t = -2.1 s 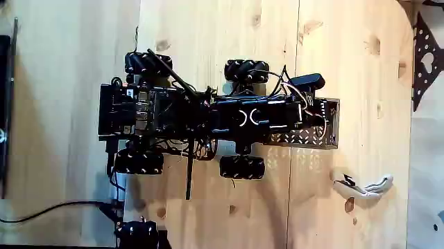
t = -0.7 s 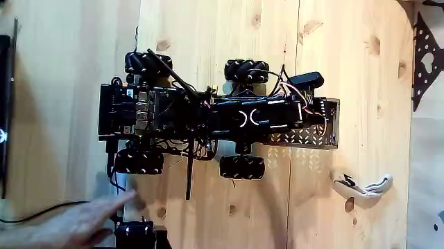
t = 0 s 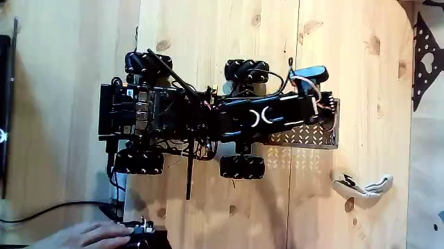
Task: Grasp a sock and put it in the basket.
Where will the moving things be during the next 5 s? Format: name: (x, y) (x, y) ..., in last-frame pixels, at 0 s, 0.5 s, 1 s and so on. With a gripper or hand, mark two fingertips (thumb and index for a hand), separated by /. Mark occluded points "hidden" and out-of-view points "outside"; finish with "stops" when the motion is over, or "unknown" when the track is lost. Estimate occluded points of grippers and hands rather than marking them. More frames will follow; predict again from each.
human hand: (130, 239)/(134, 230) (126, 243)/(136, 232) (122, 246)/(139, 234) (119, 248)/(140, 236) outside outside outside outside outside outside outside
gripper: (327, 113)/(327, 112) (343, 106)/(343, 106) (348, 106)/(348, 106) (370, 93)/(370, 93) (402, 90)/(402, 90) (416, 105)/(416, 101) (408, 144)/(414, 124) (411, 168)/(421, 143) (382, 183)/(390, 159) (380, 189)/(390, 166) (383, 191)/(392, 169)

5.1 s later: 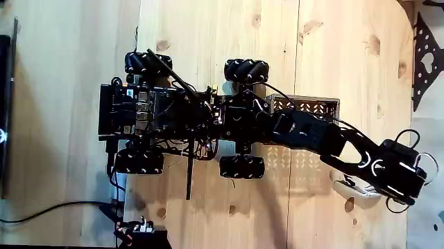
white sock with black logo: (363, 190) (363, 190) (363, 190) hidden hidden hidden hidden hidden hidden (350, 169) (352, 164)
gripper: (383, 192)/(393, 170) (375, 190)/(386, 166) (377, 191)/(389, 166) (375, 200)/(387, 176) (357, 197)/(367, 174) (352, 198)/(360, 177) (349, 197)/(350, 192) (347, 191)/(354, 166) (342, 186)/(350, 158) (325, 183)/(330, 159) (348, 183)/(350, 151)

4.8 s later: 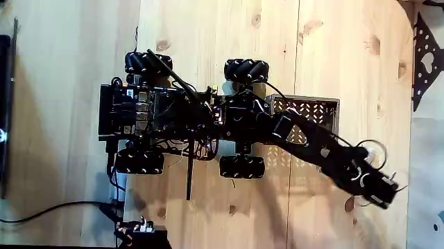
white sock with black logo: (352, 164) (351, 165) (348, 165) (341, 160) (346, 151) (351, 154) (342, 156) (338, 149) (349, 136) (364, 122) hidden
gripper: (334, 180)/(338, 149) (342, 182)/(346, 150) (323, 180)/(328, 151) (324, 177)/(324, 172) (380, 173)/(360, 150) (362, 180)/(341, 163) (336, 176)/(322, 160) (329, 166)/(325, 158) (360, 152)/(359, 152) (398, 124)/(398, 124) outside

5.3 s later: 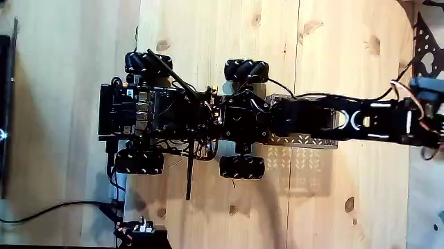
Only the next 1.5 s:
gripper: (442, 138)/(442, 137) (372, 141)/(373, 141) (344, 144)/(344, 144) (329, 142)/(333, 129)

